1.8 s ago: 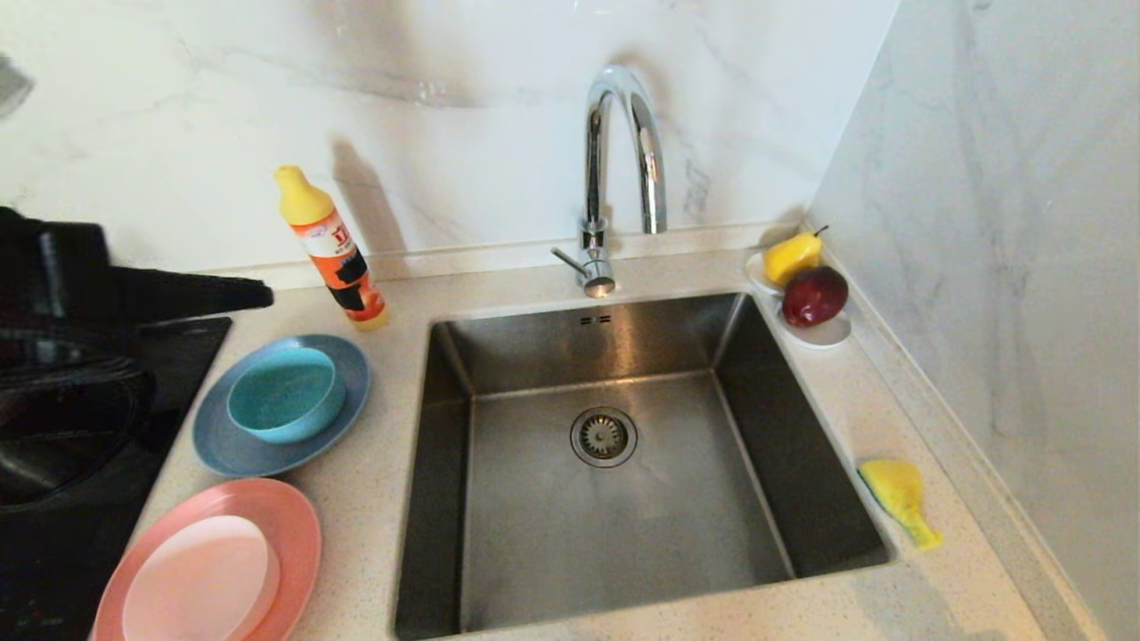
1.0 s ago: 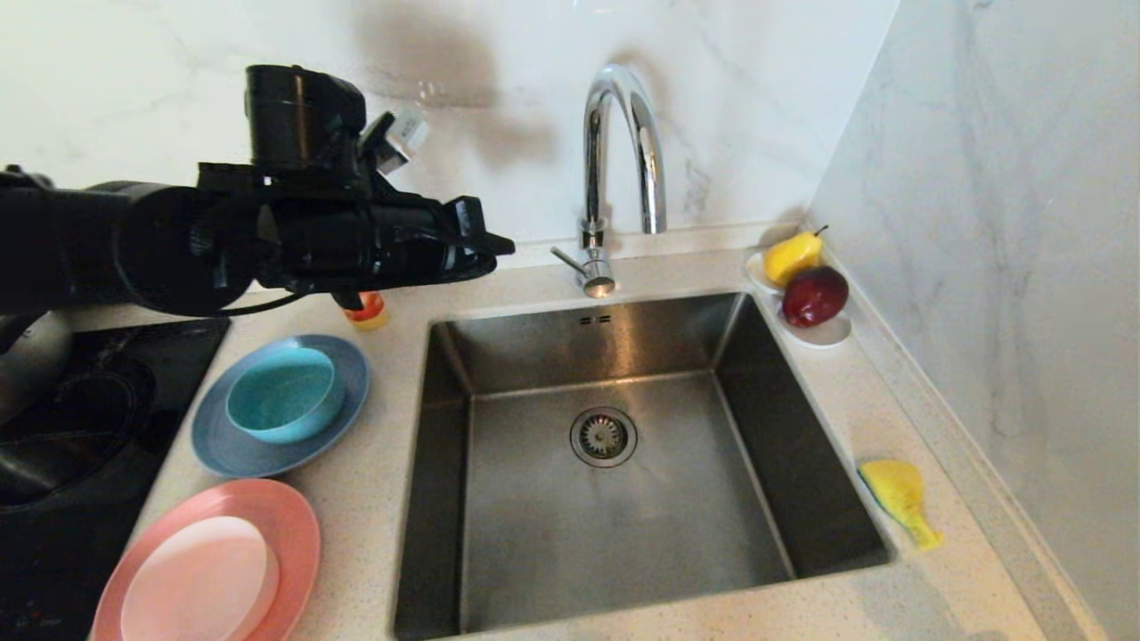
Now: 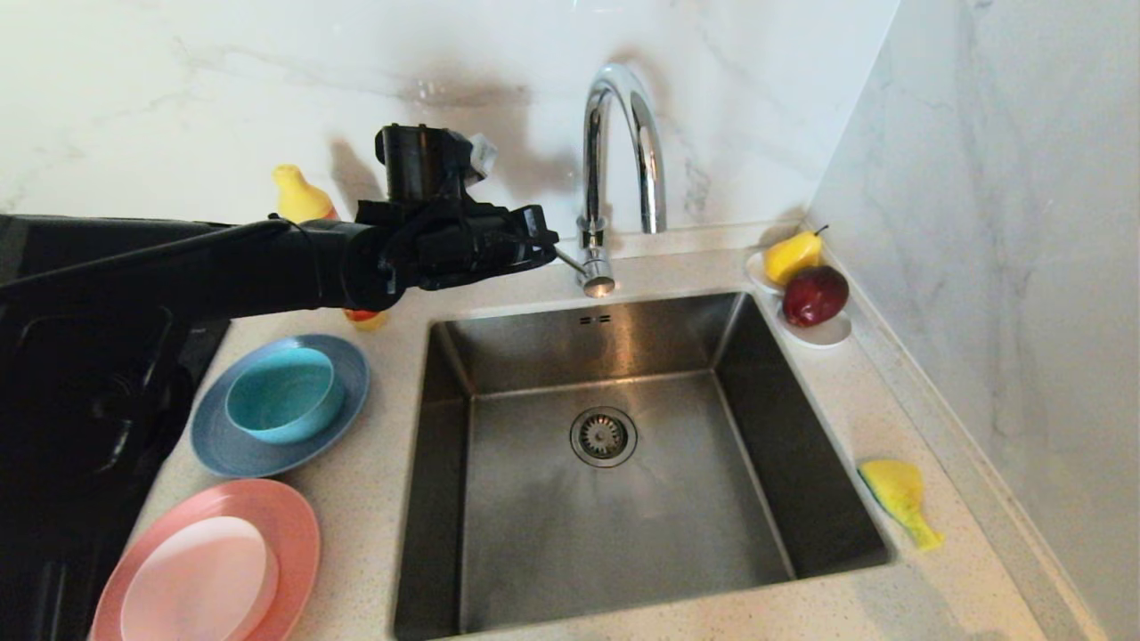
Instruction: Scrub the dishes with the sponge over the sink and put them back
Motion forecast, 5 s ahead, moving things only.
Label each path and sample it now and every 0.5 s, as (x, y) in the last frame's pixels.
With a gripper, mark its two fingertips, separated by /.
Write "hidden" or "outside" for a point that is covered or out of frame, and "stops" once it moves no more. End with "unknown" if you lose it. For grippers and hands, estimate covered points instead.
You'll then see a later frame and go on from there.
robot's left gripper: (549, 237)/(550, 236) (556, 245)/(557, 245) (557, 260)/(558, 260) (553, 264)/(554, 264) (461, 172)/(462, 172) (136, 110)/(138, 110) outside outside outside stops

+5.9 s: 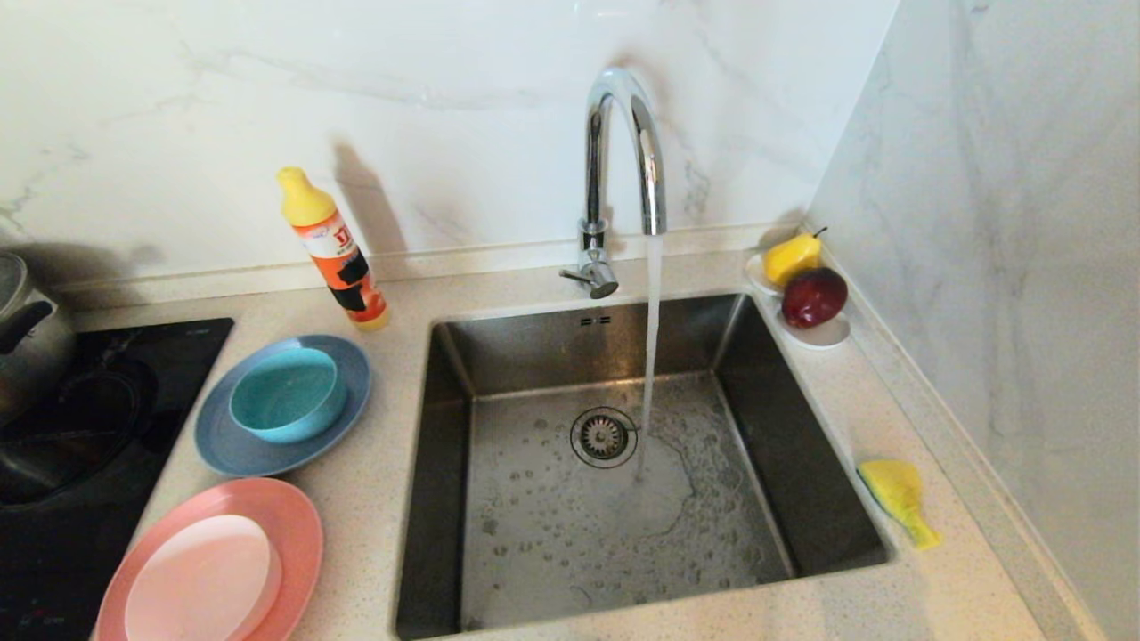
yellow and green sponge: (898, 497) (898, 497) (898, 497) (898, 497) (898, 497) (898, 497) (898, 497) (898, 497) (899, 498) (905, 501) (924, 518)
robot's right gripper: outside (1029, 579)/(1031, 578) (980, 610)/(996, 600) (933, 619)/(988, 593) (941, 586)/(942, 586) (929, 586)/(956, 574) (900, 558)/(961, 535) (883, 542)/(954, 516) (906, 533)/(929, 525) (920, 529)/(921, 529) (944, 538)/(946, 538)

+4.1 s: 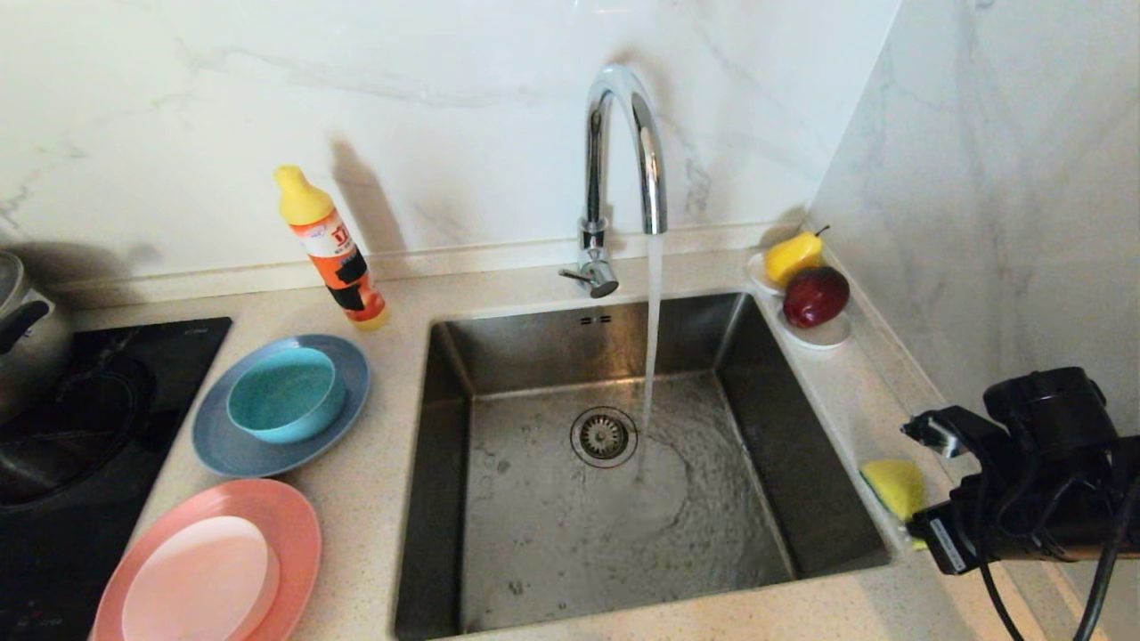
yellow and green sponge: (900, 499) (906, 502) (927, 521) (907, 541) (872, 560) (878, 579) (881, 555) (875, 553) (870, 560) stops
robot's left gripper: outside outside outside outside outside outside outside (122, 420)/(123, 419) (187, 430)/(198, 424) (174, 446)/(234, 411) (185, 444)/(258, 399)
robot's right gripper: (914, 530)/(921, 528) (923, 529)/(924, 529) (945, 545)/(946, 544) (915, 571)/(917, 570) (878, 588)/(879, 587) (889, 607)/(890, 607) (890, 578)/(891, 577) (883, 579)/(884, 579) (878, 586)/(879, 585) (883, 593)/(884, 593) (883, 597)/(885, 596)

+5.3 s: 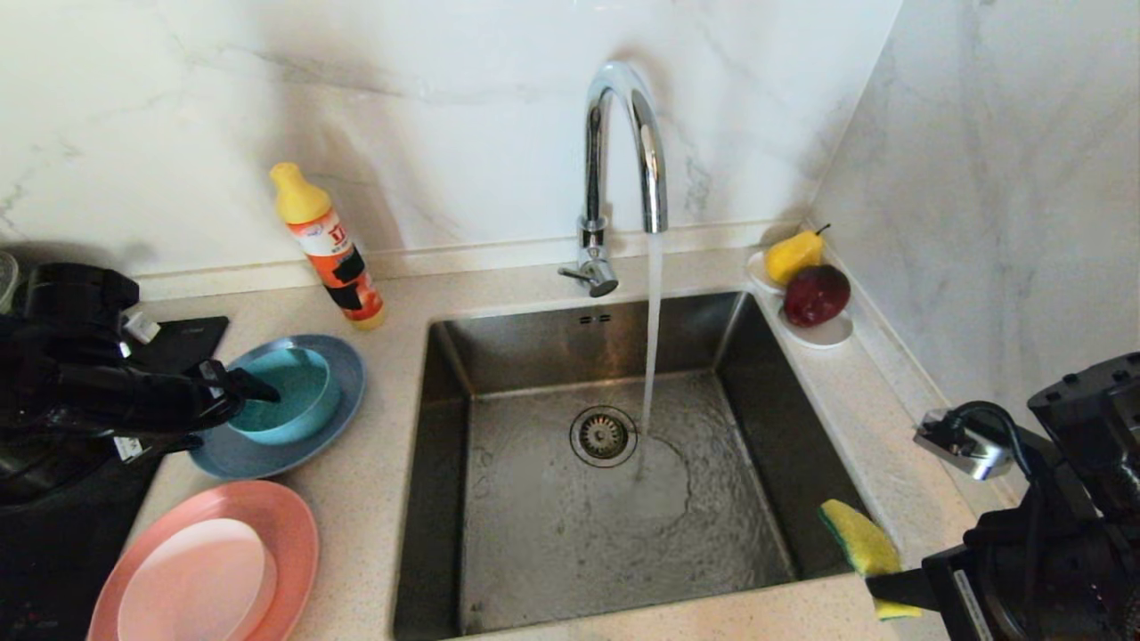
teal bowl: (281, 395) (270, 397) (259, 398) (243, 402) (212, 415) (151, 343) (128, 254) (344, 275) (477, 316) (609, 357) (633, 371)
yellow and green sponge: (867, 556) (867, 555) (866, 554) (864, 553) (855, 547) (860, 552) (880, 551) (903, 530) (928, 523) (953, 517) (955, 517)
blue plate: (276, 406) (265, 408) (253, 410) (244, 411) stops
robot's left gripper: (196, 443)/(271, 397) (187, 444)/(268, 400) (169, 447)/(251, 405) (186, 435)/(203, 426) (170, 435)/(172, 434) (100, 365)/(102, 364) (87, 271)/(89, 270) (315, 285)/(317, 285) (490, 337)/(492, 337) (567, 355)/(568, 355) (595, 373)/(597, 373)
robot's right gripper: (877, 583)/(878, 582) (879, 579)/(880, 579) (877, 581)/(878, 580) (871, 576)/(873, 575) (862, 572)/(863, 571) (867, 576)/(868, 575) (887, 579)/(888, 578) (908, 557)/(910, 556) (942, 542)/(943, 542) (954, 540)/(955, 540) (956, 543)/(957, 543)

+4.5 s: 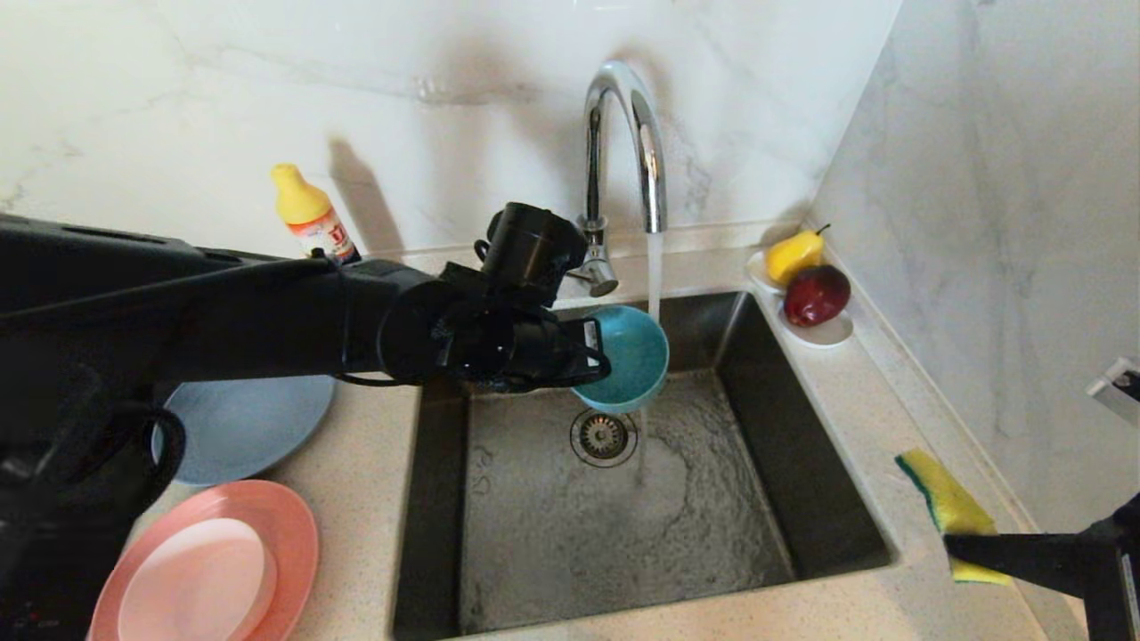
teal bowl: (618, 360) (635, 372) (648, 381) (592, 371) (525, 352) (496, 282) (478, 248) (457, 224) (414, 163) (368, 94) (449, 254)
yellow and green sponge: (955, 516) (955, 517) (956, 518) (950, 531) (943, 546) (942, 555) (932, 561) (910, 552) (904, 557) (896, 556) (902, 542)
robot's left gripper: (570, 356)/(571, 356) (595, 374)/(597, 374) (600, 377)/(602, 376) (549, 370)/(551, 370) (476, 347)/(477, 347) (438, 264)/(440, 264) (429, 231)/(431, 231) (406, 206)/(408, 206) (361, 152)/(364, 151) (309, 74)/(312, 73) (404, 228)/(406, 228)
robot's right gripper: (954, 541)/(955, 541) (956, 543)/(957, 543) (957, 544)/(958, 543) (954, 558)/(955, 558) (946, 571)/(947, 571) (946, 581)/(948, 581) (935, 584)/(936, 584) (915, 576)/(916, 576) (909, 580)/(910, 580) (900, 578)/(901, 578) (905, 568)/(906, 567)

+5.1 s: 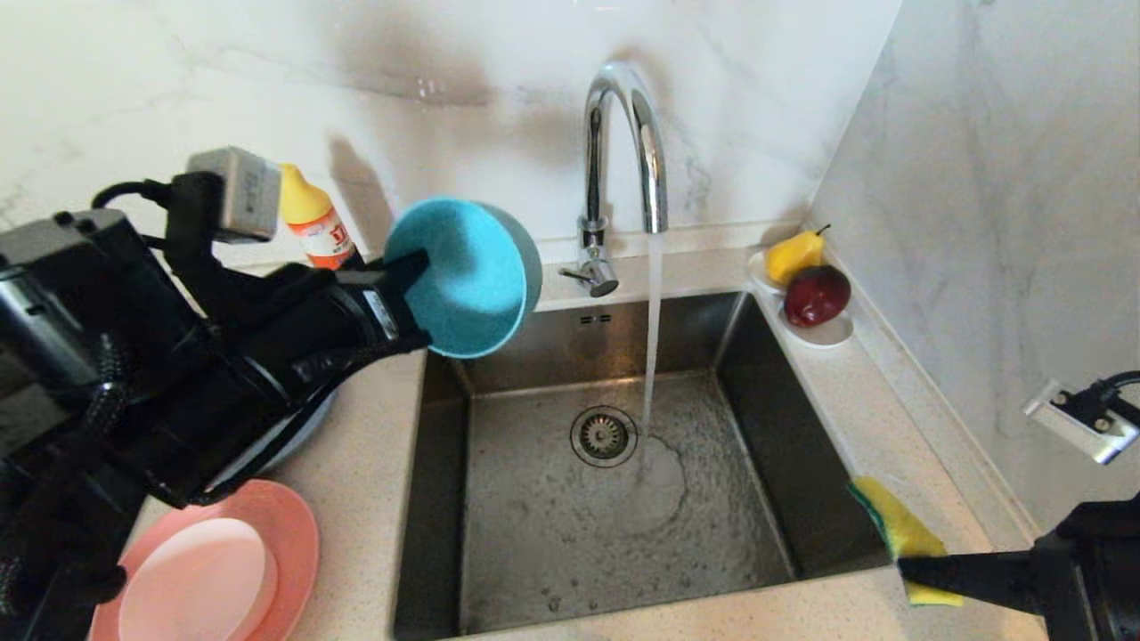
teal bowl: (461, 278) (448, 425) (481, 463) (529, 461) (547, 456) (555, 459) (563, 463) (563, 448) (563, 433) stops
yellow and green sponge: (903, 540) (879, 521) (810, 484) (726, 484) (643, 472) (632, 467) (622, 463) (611, 460) (601, 457) (597, 440) (597, 414)
robot's left gripper: (414, 255)/(416, 255) (411, 407)/(413, 408) (438, 427)/(440, 428) (477, 421)/(479, 421) (494, 416)/(496, 417) (506, 420)/(508, 421) (510, 420)/(512, 420) (510, 393)/(512, 393) (505, 389)/(508, 389) stops
robot's right gripper: (907, 564)/(908, 563) (899, 541)/(900, 540) (815, 506)/(816, 506) (728, 506)/(729, 506) (641, 492)/(643, 491) (590, 464)/(592, 464) (597, 467)/(598, 467) (593, 497)/(595, 497) (589, 453)/(590, 453) (566, 442)/(568, 442) (560, 390)/(561, 390)

